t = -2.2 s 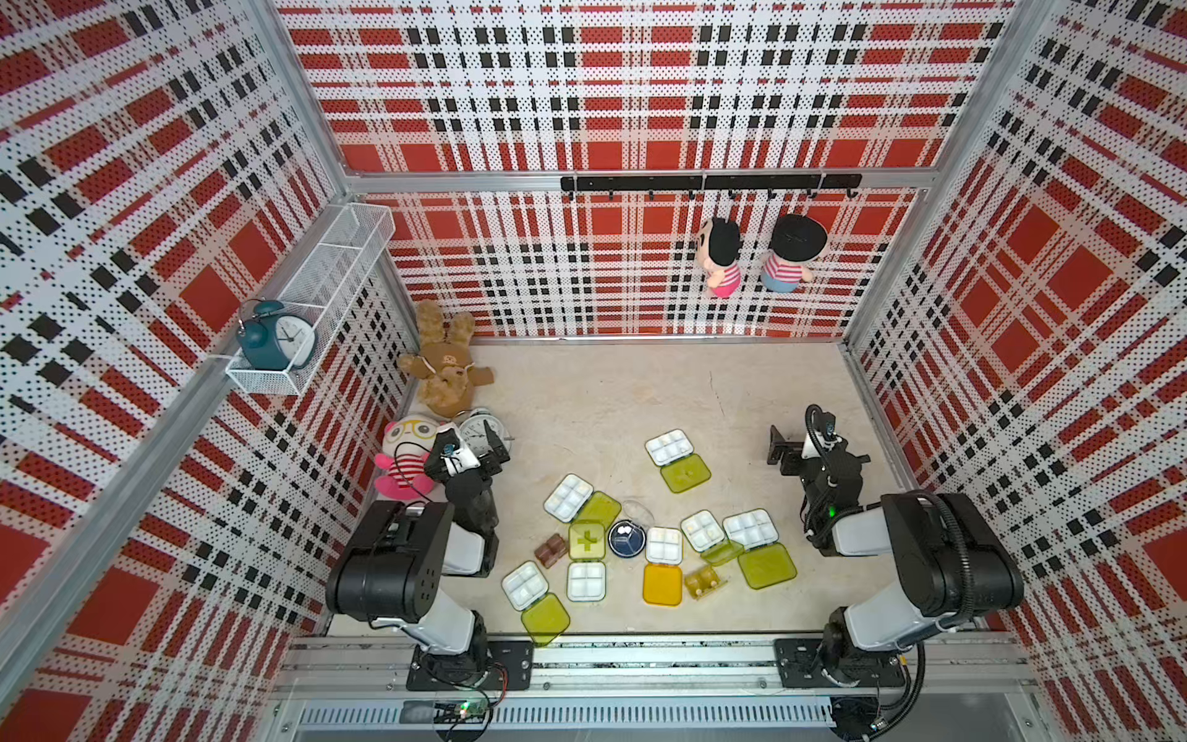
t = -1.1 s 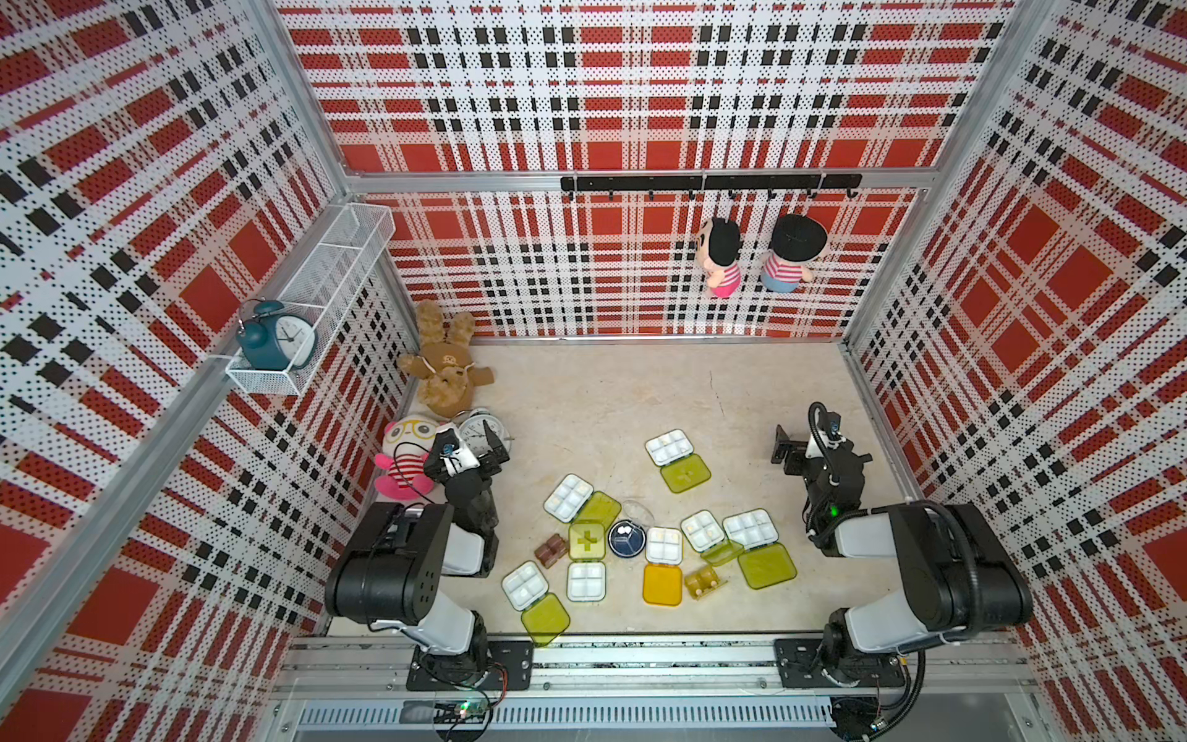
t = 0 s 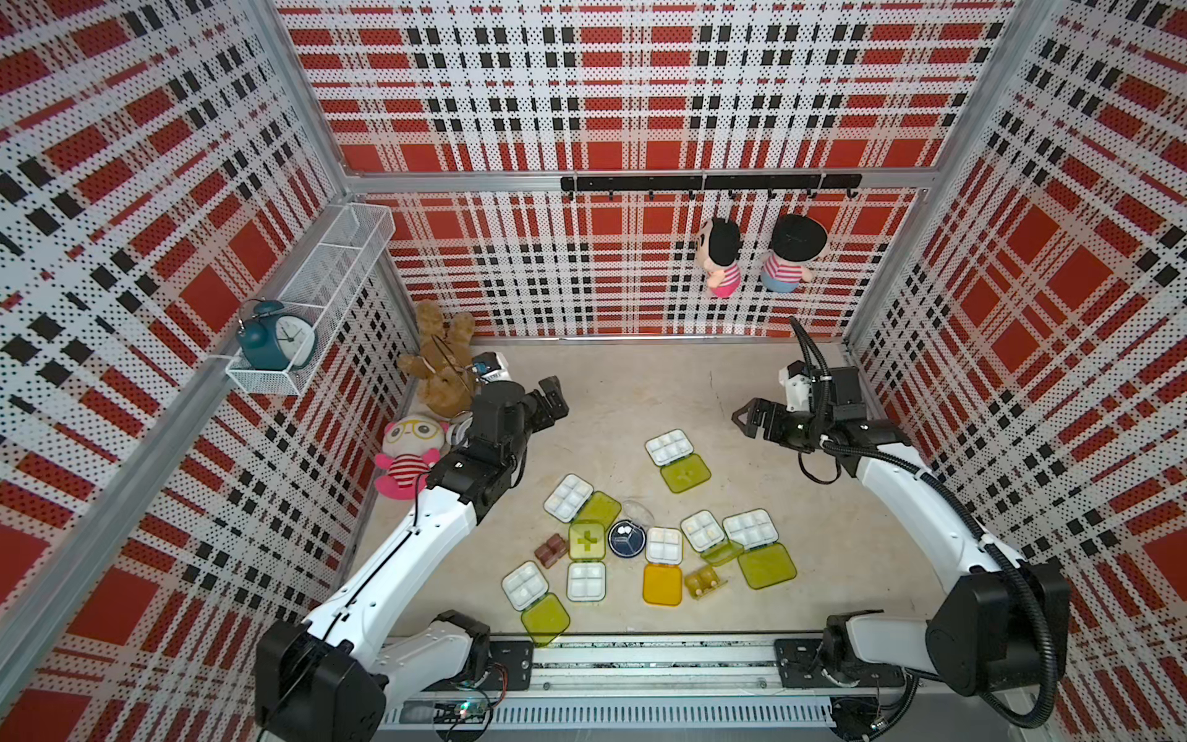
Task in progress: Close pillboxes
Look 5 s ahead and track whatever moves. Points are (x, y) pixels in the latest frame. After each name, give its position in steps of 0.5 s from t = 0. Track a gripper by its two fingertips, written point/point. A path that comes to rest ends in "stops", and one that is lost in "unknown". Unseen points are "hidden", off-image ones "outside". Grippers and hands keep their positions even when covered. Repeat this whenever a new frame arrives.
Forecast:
robot's left gripper: (513, 399)/(558, 381) (565, 409)/(607, 400) (595, 397)/(631, 389) (647, 399)/(681, 393) (650, 409)/(682, 403) (651, 421)/(681, 415) (654, 426)/(681, 421) (663, 433)/(688, 428) (661, 439)/(685, 434) (656, 439)/(680, 433) (651, 438)/(675, 431)
robot's right gripper: (734, 417)/(772, 429) (725, 437)/(758, 460) (703, 443)/(734, 469) (699, 452)/(726, 479) (699, 457)/(723, 488) (696, 454)/(719, 487) (691, 455)/(713, 489) (690, 455)/(710, 490) (689, 446)/(707, 480) (688, 440)/(706, 473) (688, 432)/(705, 465)

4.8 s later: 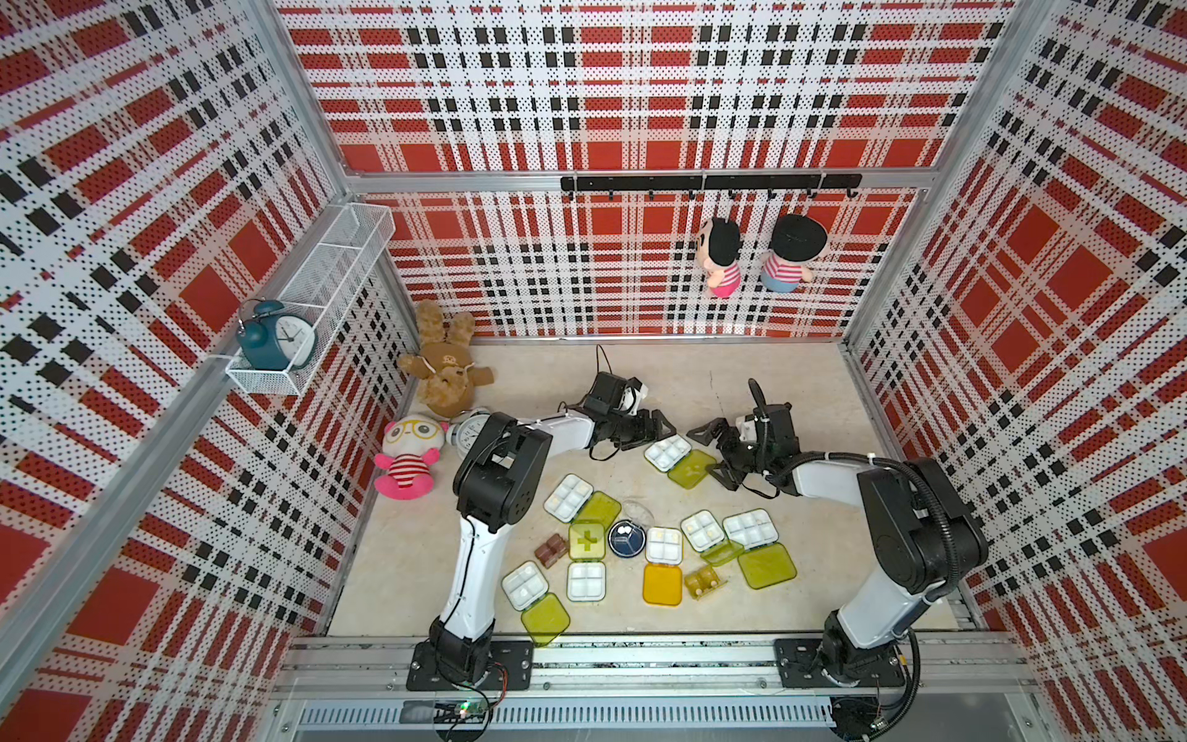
six-compartment pillbox with green lid: (679, 462) (678, 459) (673, 454) (667, 451) (666, 451) (666, 451) (666, 451) (666, 451) (667, 452) (668, 450) (669, 440)
robot's left gripper: (651, 438)/(675, 431) (651, 438)/(674, 431) (653, 439)/(674, 430) (624, 428)/(641, 413) (627, 414)/(648, 404) (637, 424)/(660, 424) (650, 439)/(672, 441) stops
robot's right gripper: (688, 434)/(705, 467) (688, 426)/(704, 459) (684, 407)/(698, 439) (673, 398)/(687, 430) (667, 380)/(684, 408) (678, 427)/(696, 450) (674, 433)/(688, 452) (675, 445)/(688, 461) (676, 450)/(687, 463) (675, 448)/(685, 461) (674, 441)/(683, 454)

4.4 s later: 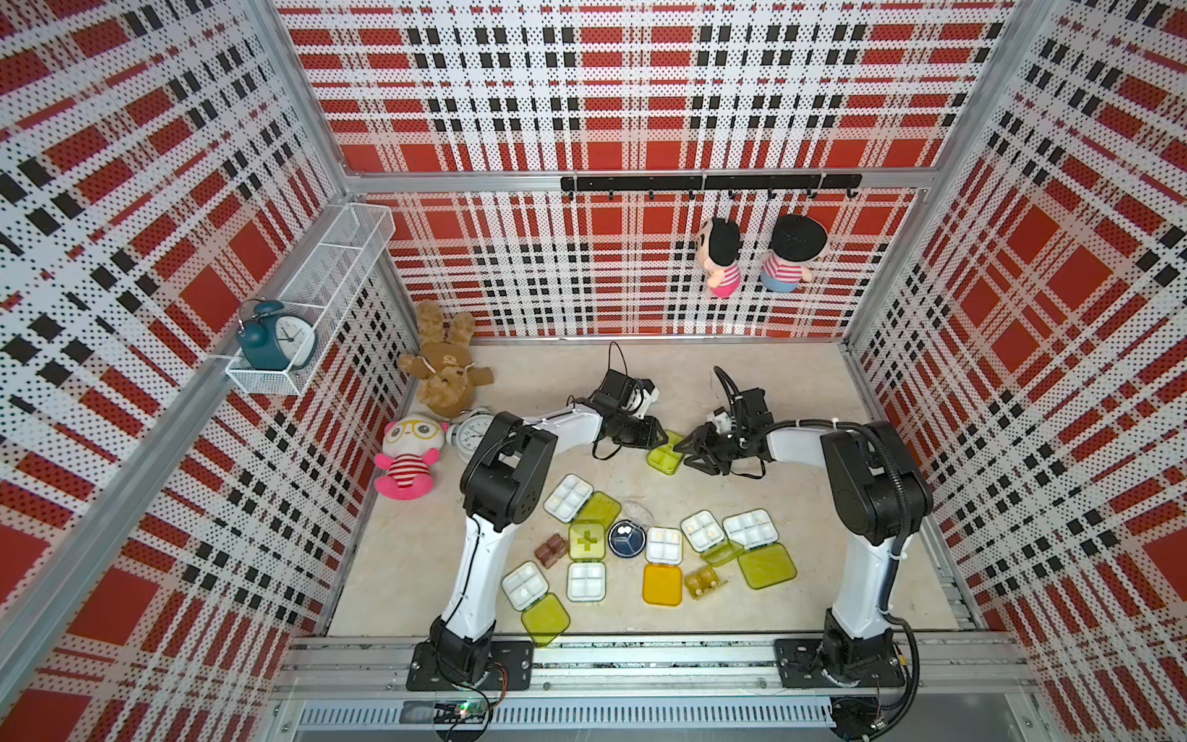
six-compartment pillbox with green lid: (668, 453) (669, 442) (670, 431) (671, 423) (671, 423) (671, 423) (671, 423) (671, 423) hidden hidden hidden
six-compartment pillbox with green lid: (759, 547) (759, 547) (759, 547) (759, 547) (759, 547) (759, 547) (750, 518) (734, 475) (730, 469) (728, 467) (725, 460)
robot's left gripper: (657, 440)/(668, 441) (656, 441)/(670, 441) (656, 424)/(669, 418) (636, 441)/(655, 433) (648, 443)/(668, 439) (642, 453)/(663, 450) (642, 452)/(662, 448) (651, 434)/(670, 430) (691, 426)/(709, 423) (702, 445)/(721, 443) (701, 445)/(719, 443)
robot's right gripper: (675, 448)/(686, 461) (674, 445)/(684, 459) (678, 400)/(687, 415) (716, 419)/(736, 438) (737, 521)/(768, 549) (736, 530)/(767, 561) (728, 487)/(760, 513) (710, 435)/(737, 458) (746, 452)/(774, 478) (741, 462)/(763, 490) (737, 452)/(755, 478)

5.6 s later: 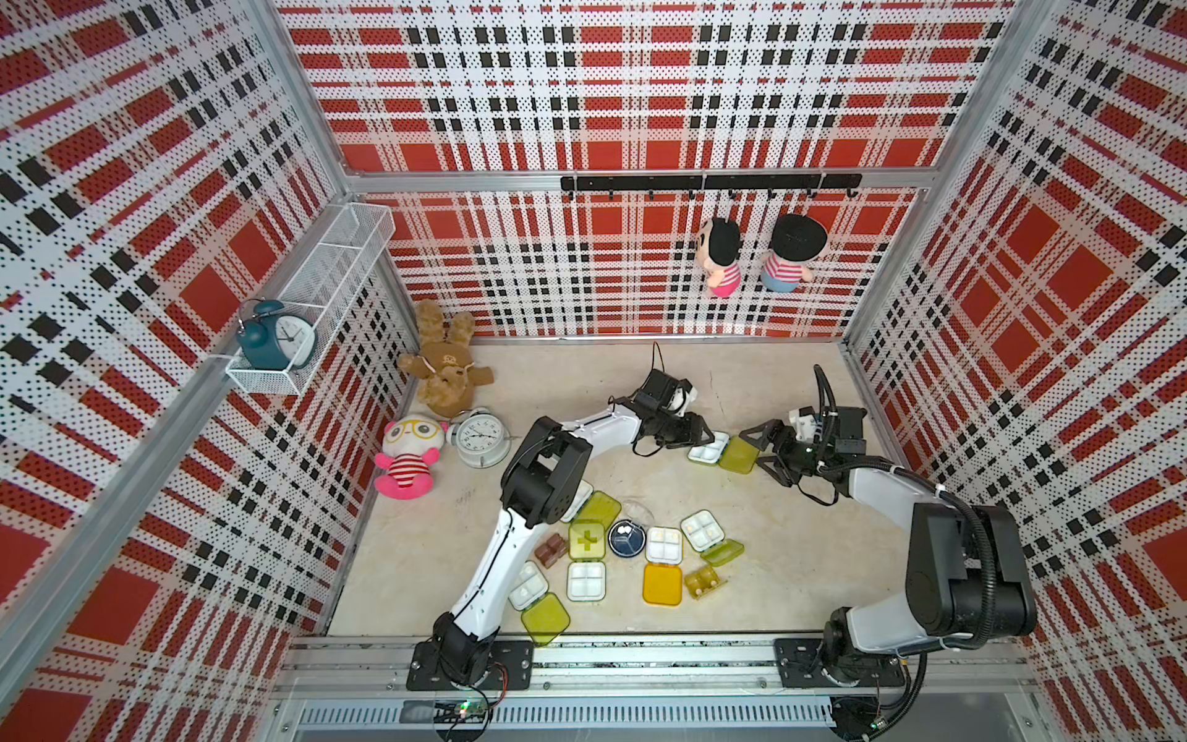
six-compartment pillbox with green lid: (723, 451) (729, 459) (742, 472) (751, 477) (749, 476) (742, 473) (734, 470) stops
robot's left gripper: (700, 442)/(717, 441) (702, 443)/(718, 441) (720, 461)/(736, 460) (720, 461)/(735, 460) (713, 457)/(729, 459) (714, 457)/(729, 460) (714, 457)/(729, 460) (690, 445)/(706, 444) (707, 439)/(724, 438) (711, 457)/(728, 457) (712, 458)/(726, 458)
robot's right gripper: (740, 434)/(756, 460) (741, 432)/(757, 457) (737, 426)/(753, 451) (784, 463)/(805, 494) (768, 459)/(784, 485) (760, 458)/(771, 483) (750, 444)/(760, 467) (738, 429)/(748, 451) (737, 443)/(751, 467) (737, 451)/(750, 473) (734, 457)/(746, 475)

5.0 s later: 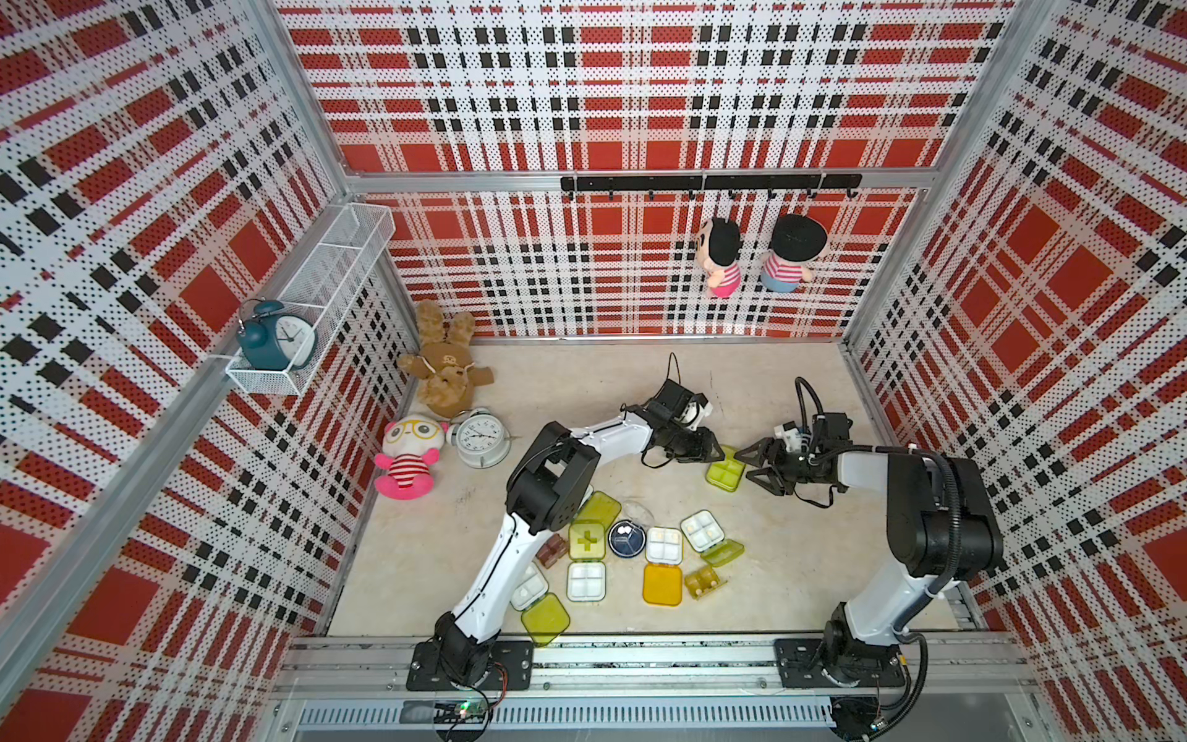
six-compartment pillbox with green lid: (725, 469) (723, 467) (723, 467) (721, 464) (705, 436) (699, 427) stops
square four-compartment pillbox with green lid: (710, 538) (710, 538) (710, 538) (710, 538) (710, 538) (710, 538) (710, 538) (705, 531) (701, 529) (701, 529) (677, 503)
robot's left gripper: (712, 458)/(726, 458) (712, 458)/(722, 458) (709, 456)/(725, 456) (685, 434)/(705, 431) (650, 436)/(671, 432) (676, 463)/(695, 462) (678, 468)/(698, 467) (678, 465)/(697, 465) (675, 465)/(694, 465) (671, 472)/(689, 473) (651, 454)/(669, 452)
robot's right gripper: (735, 456)/(746, 475) (730, 460)/(742, 474) (727, 459)/(744, 475) (717, 471)/(731, 488) (701, 423)/(715, 439) (731, 455)/(756, 475) (717, 532)/(746, 556) (699, 506)/(727, 530) (693, 493)/(720, 514) (695, 529)/(721, 553) (665, 470)/(689, 490)

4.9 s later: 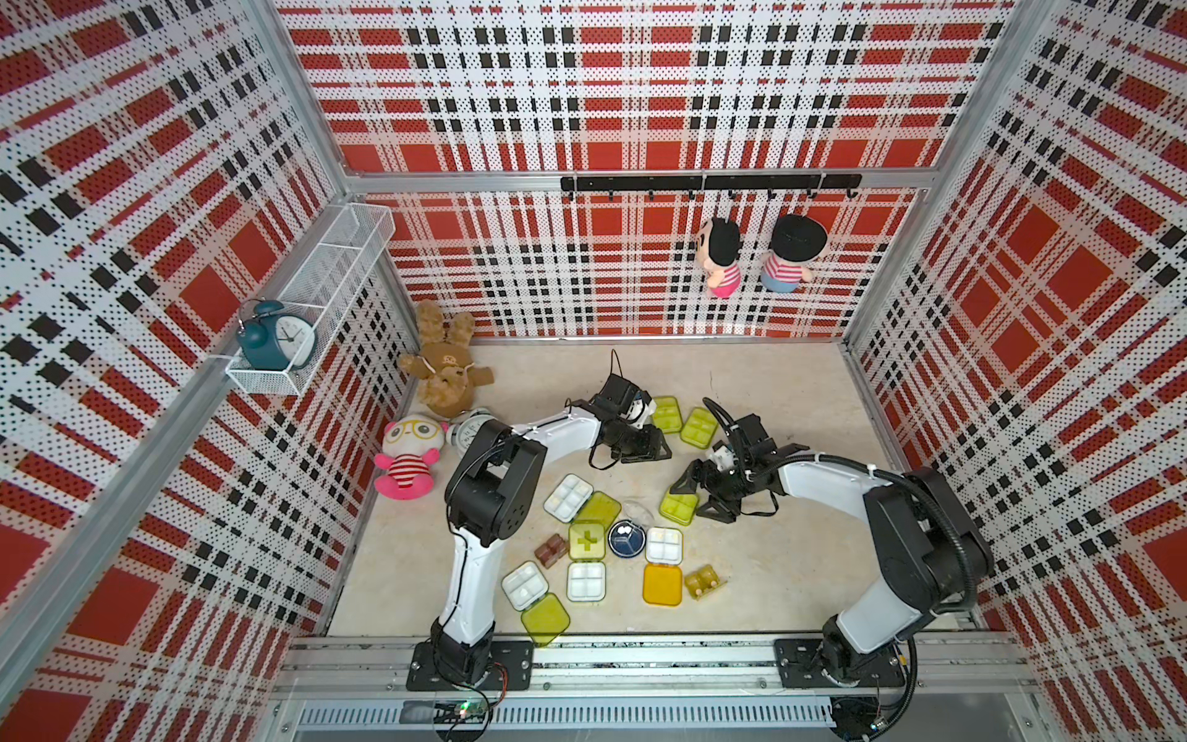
robot's left gripper: (653, 457)/(672, 455) (638, 471)/(656, 468) (638, 487)/(655, 483) (655, 483)/(671, 478) (648, 488)/(664, 483) (658, 494)/(674, 490) (660, 491)/(674, 488) (659, 490)/(671, 487) (658, 489)/(669, 487) (656, 487)/(669, 486) (619, 450)/(638, 445)
robot's right gripper: (670, 488)/(695, 510) (675, 478)/(696, 495) (673, 482)/(692, 497) (677, 489)/(693, 503) (678, 489)/(695, 504) (678, 489)/(694, 502) (678, 490)/(693, 503) (679, 491)/(693, 502) (678, 490)/(691, 501) (678, 490)/(690, 501) (663, 472)/(677, 484)

